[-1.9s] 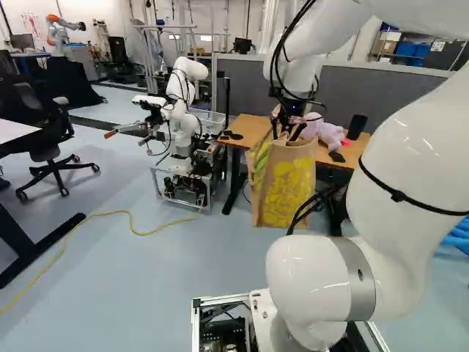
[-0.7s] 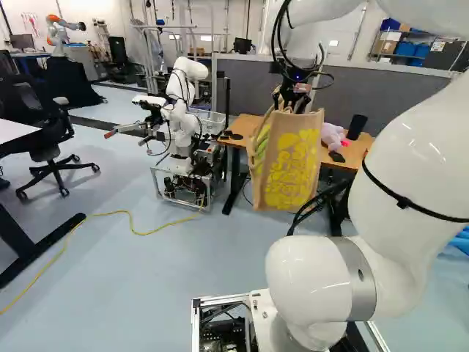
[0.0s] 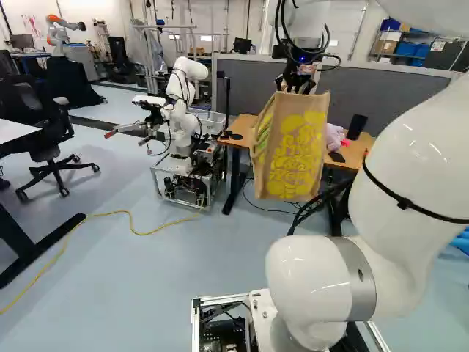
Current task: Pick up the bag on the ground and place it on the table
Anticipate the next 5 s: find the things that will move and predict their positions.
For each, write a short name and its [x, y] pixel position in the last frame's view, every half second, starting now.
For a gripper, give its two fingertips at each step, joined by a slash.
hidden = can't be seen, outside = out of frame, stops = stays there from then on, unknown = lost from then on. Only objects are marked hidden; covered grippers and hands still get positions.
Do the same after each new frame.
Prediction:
brown tote bag with yellow print: [290, 144] [290, 144] [290, 144] [290, 144] [289, 144] [288, 144] [287, 144] [287, 141] [288, 138] [286, 135] [281, 133]
robot's right gripper: [284, 126]/[285, 126] [284, 125]/[285, 125] [284, 125]/[285, 125] [284, 125]/[285, 125] [284, 125]/[285, 125] [284, 125]/[285, 125] [283, 125]/[284, 125] [283, 123]/[284, 123] [285, 120]/[286, 120] [284, 117]/[285, 117] [278, 115]/[280, 115]

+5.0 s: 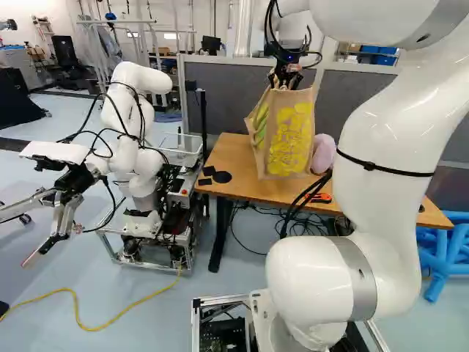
brown tote bag with yellow print: [281, 133] [274, 130] [274, 133] [272, 140] [267, 146] [262, 152] stops
robot's right gripper: [278, 115]/[280, 115] [272, 113]/[273, 113] [272, 117]/[273, 117] [273, 123]/[274, 123] [263, 131]/[264, 131] [259, 138]/[260, 138] [255, 140]/[264, 140] [246, 136]/[274, 136] [246, 130]/[275, 131] [247, 122]/[277, 124] [248, 115]/[280, 116]

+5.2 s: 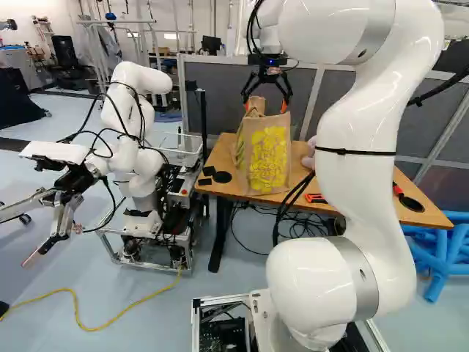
brown tote bag with yellow print: [262, 153] [262, 153] [262, 150] [261, 147] [259, 141] [257, 135] [255, 130] [253, 125] stops
robot's right gripper: [249, 112]/[281, 113] [251, 105]/[284, 106] stops

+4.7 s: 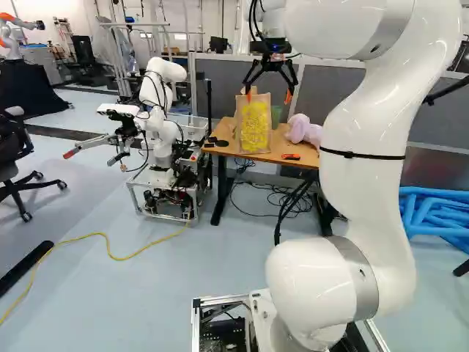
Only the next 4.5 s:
robot's right gripper: [251, 103]/[285, 104] [250, 106]/[283, 108] [248, 111]/[279, 113] [245, 117]/[275, 119] [242, 125]/[272, 127] [241, 132]/[269, 134] [240, 140]/[269, 141] [240, 146]/[270, 147] [241, 152]/[271, 151] [242, 155]/[273, 155]

